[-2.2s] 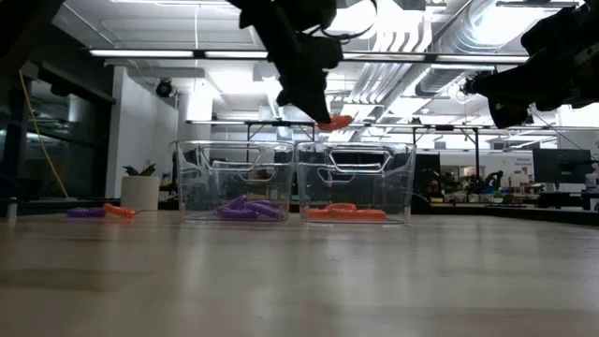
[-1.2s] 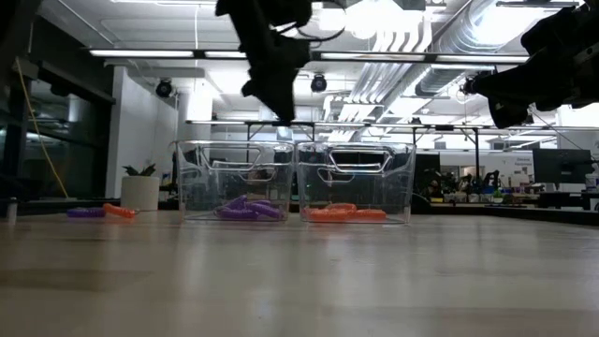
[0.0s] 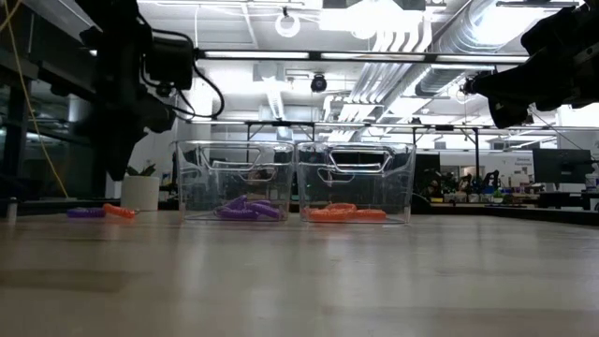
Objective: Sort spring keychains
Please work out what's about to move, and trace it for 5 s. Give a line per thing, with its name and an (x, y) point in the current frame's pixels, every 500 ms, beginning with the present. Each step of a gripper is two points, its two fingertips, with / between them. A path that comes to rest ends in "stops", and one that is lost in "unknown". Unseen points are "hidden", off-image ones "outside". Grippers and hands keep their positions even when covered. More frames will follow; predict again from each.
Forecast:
orange spring keychain: (119, 212) (119, 212) (119, 212) (120, 212) (123, 212) (127, 206) (137, 176) (172, 149) (221, 130) (275, 126) (300, 138)
robot's left gripper: (127, 171)/(127, 171) (128, 181)/(135, 181) (129, 195)/(133, 198) (129, 206)/(130, 211) (131, 211)/(131, 212) (135, 203)/(135, 203) (140, 172)/(140, 172) (168, 148)/(168, 148) (217, 122)/(217, 122) (279, 116)/(279, 116) (317, 122)/(317, 122)

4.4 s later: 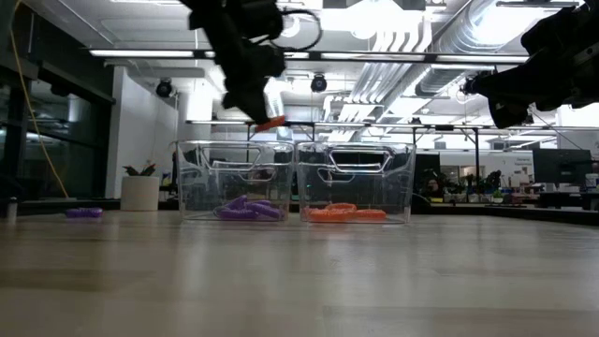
orange spring keychain: (270, 124) (295, 135) (320, 147) (316, 194) (314, 206) stops
robot's left gripper: (267, 117)/(267, 117) (311, 119)/(311, 119) (320, 133)/(320, 132) (329, 137)/(332, 135) (318, 129)/(325, 127) (293, 130)/(294, 130) (249, 129)/(249, 129) (163, 150)/(163, 150) (111, 177)/(112, 177) (100, 183)/(119, 182) (99, 197)/(118, 197)

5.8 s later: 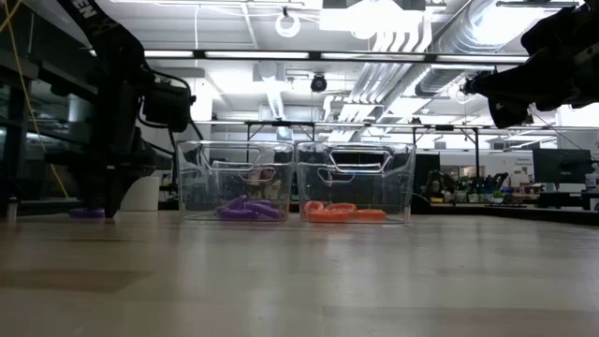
purple spring keychain: (88, 213) (98, 213) (110, 201) (142, 167) (191, 130) (215, 112) (228, 117) (235, 156) (245, 169) (242, 198) (242, 198)
robot's left gripper: (99, 215)/(114, 216) (106, 216)/(107, 216) (120, 194)/(121, 193) (148, 156)/(148, 156) (199, 115)/(199, 115) (218, 94)/(218, 94) (230, 104)/(230, 104) (237, 141)/(237, 141) (244, 156)/(244, 156) (241, 157)/(242, 154) (208, 120)/(206, 116)

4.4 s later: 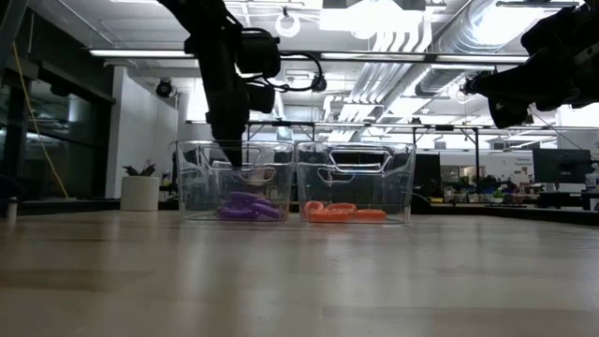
robot's left gripper: (244, 157)/(245, 155) (218, 127)/(217, 124) (147, 109)/(144, 104) (56, 136)/(55, 132) outside outside outside outside outside outside outside

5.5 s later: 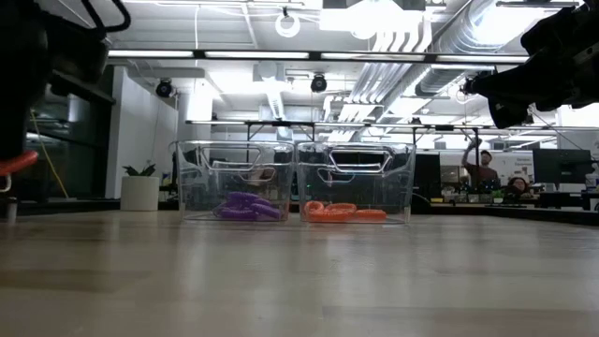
orange spring keychain: (9, 166) (106, 123) (203, 80) (259, 82) (305, 96) (341, 117) (337, 168) (333, 210) stops
robot's left gripper: (18, 152)/(18, 152) (91, 122)/(91, 122) (222, 58)/(222, 58) (273, 27)/(273, 27) (321, 60)/(321, 60) (342, 87)/(343, 87) (336, 95)/(345, 94) (323, 83)/(334, 80) (262, 64)/(264, 63) (169, 38)/(169, 38) (2, 66)/(2, 66)

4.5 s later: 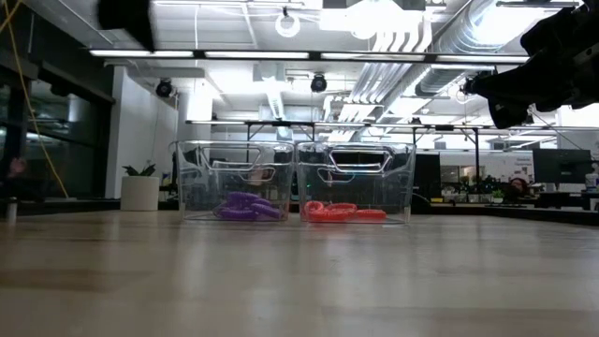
robot's left gripper: (169, 38)/(169, 38) (2, 66)/(2, 66) outside outside outside outside outside outside outside (136, 11)/(136, 11) (257, 31)/(257, 31)

